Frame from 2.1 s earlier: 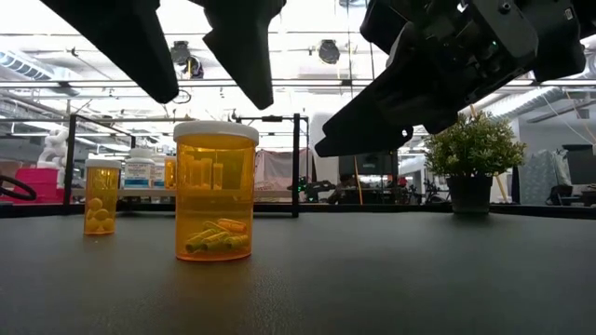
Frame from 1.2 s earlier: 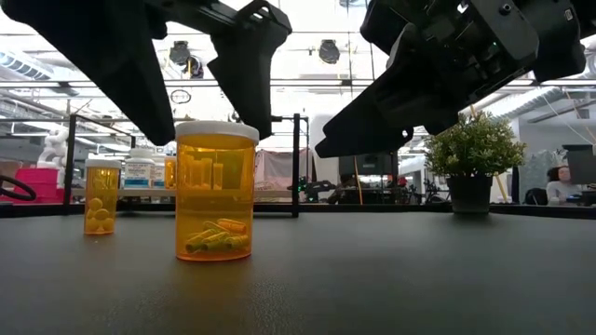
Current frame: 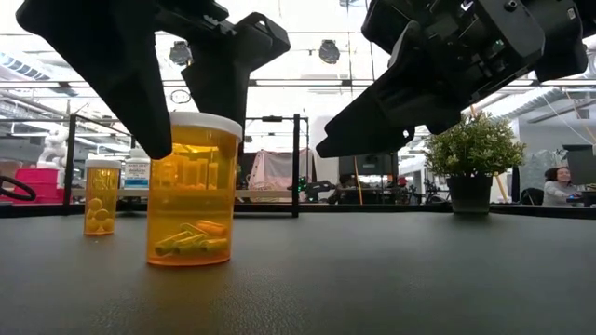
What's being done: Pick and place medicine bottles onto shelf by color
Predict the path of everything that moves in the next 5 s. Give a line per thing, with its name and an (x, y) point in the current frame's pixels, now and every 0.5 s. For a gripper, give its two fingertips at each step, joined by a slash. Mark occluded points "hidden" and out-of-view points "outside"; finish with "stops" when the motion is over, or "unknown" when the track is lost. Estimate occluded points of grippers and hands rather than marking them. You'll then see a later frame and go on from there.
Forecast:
amber bottle with yellow capsules: (193, 189) (176, 132) (189, 110) (209, 98) (229, 85) (237, 99) (242, 122) (239, 154) (248, 158) (242, 169) (241, 171)
left gripper: (162, 157)/(236, 157) (142, 97)/(220, 110) (163, 81)/(222, 91) (194, 77)/(228, 79) (225, 73)/(234, 67) (236, 90)/(239, 84) (241, 115)/(242, 109) (239, 149)/(240, 142) (248, 151)/(249, 145) (243, 162)/(243, 157) (242, 165)/(242, 159)

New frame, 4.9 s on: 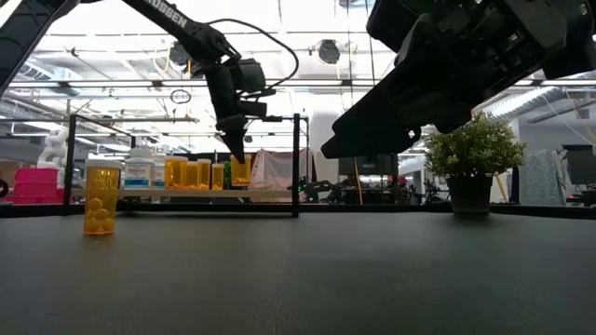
left gripper: (242, 164)/(242, 158) (241, 167)/(241, 162) (240, 116)/(241, 113) (239, 65)/(241, 63) (240, 68)/(230, 65) (238, 55)/(229, 51) (244, 49)/(236, 45) (250, 45)/(241, 41) (251, 44)/(242, 40) (251, 43)/(242, 39) (262, 32)/(255, 15)
right gripper: (322, 153)/(332, 128) (324, 154)/(336, 130) (325, 155)/(336, 130) (326, 156)/(335, 129) (394, 130)/(396, 96) (550, 55)/(516, 15) (594, 46)/(567, 17) (594, 80)/(573, 51) (594, 177)/(594, 155) (594, 205)/(594, 186) (594, 200)/(575, 182)

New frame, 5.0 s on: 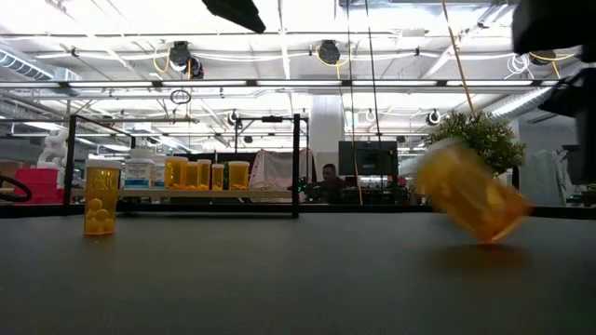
wide amber bottle with white cap: (468, 190) (264, 213) (116, 218) hidden hidden hidden hidden hidden hidden (14, 220) (103, 139)
left gripper: (262, 32)/(255, 15) (260, 34)/(251, 22) (160, 64)/(165, 34) (0, 98)/(13, 110) (0, 83)/(59, 90) (0, 105)/(32, 113) (0, 126)/(5, 135) (0, 172)/(0, 181) (0, 223)/(7, 218) (0, 238)/(70, 230) (87, 157)/(147, 149)
right gripper: (594, 200)/(575, 182) (443, 147)/(459, 92) (349, 153)/(348, 125) (359, 161)/(362, 138) (368, 165)/(375, 143) (368, 166)/(376, 144) (368, 167)/(377, 145) (367, 167)/(377, 145) (366, 167)/(376, 145) (366, 167)/(376, 145) (337, 112)/(348, 94)

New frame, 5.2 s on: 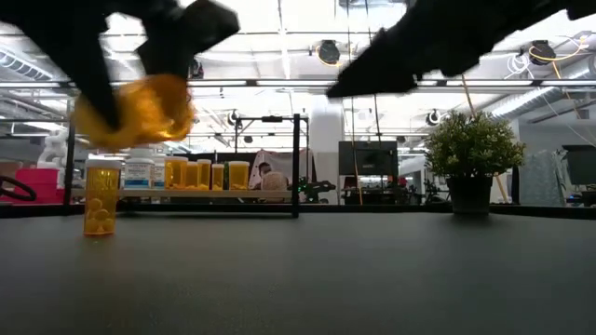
wide amber bottle with white cap: (132, 113) (225, 79) (243, 82) (252, 82) (260, 83) (261, 85) (262, 88) (291, 3) hidden (463, 0) hidden
left gripper: (116, 130)/(173, 122) (227, 89)/(245, 81) (250, 91)/(262, 82) (262, 90)/(271, 81) (272, 82)/(280, 72) (273, 71)/(282, 61) (253, 5)/(263, 9) (217, 31)/(226, 27) (250, 34)/(242, 29) outside outside
right gripper: (328, 94)/(339, 77) (312, 54)/(301, 32) (292, 76)/(281, 38) (276, 92)/(269, 48) (275, 90)/(271, 49) (276, 88)/(274, 50) (277, 90)/(271, 56) (321, 0)/(312, 0) outside outside outside

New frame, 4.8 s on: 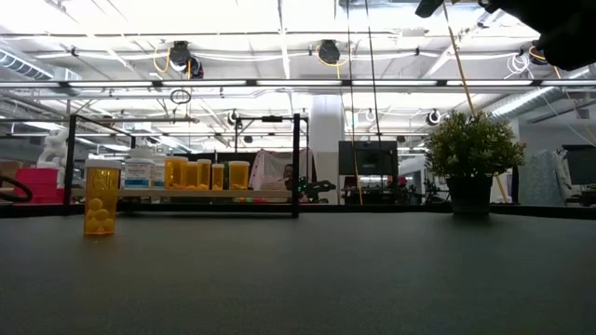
wide amber bottle with white cap: hidden hidden hidden hidden hidden hidden hidden hidden (456, 0) (327, 2) (269, 42)

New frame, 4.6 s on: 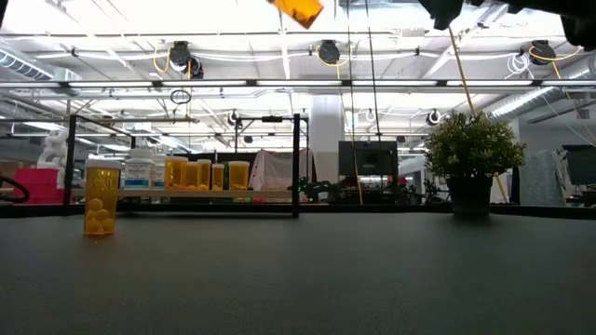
wide amber bottle with white cap: (294, 2) (263, 52) (244, 94) (235, 128) (230, 149) (225, 160) (221, 169) (223, 172) (227, 173) stops
left gripper: outside (250, 65)/(249, 56) (243, 87)/(244, 79) (235, 120)/(240, 113) (229, 140)/(236, 135) (225, 150)/(232, 146) (221, 159)/(229, 154) (224, 164)/(232, 158) (229, 165)/(237, 159) (231, 135)/(238, 131) (218, 47)/(220, 43)

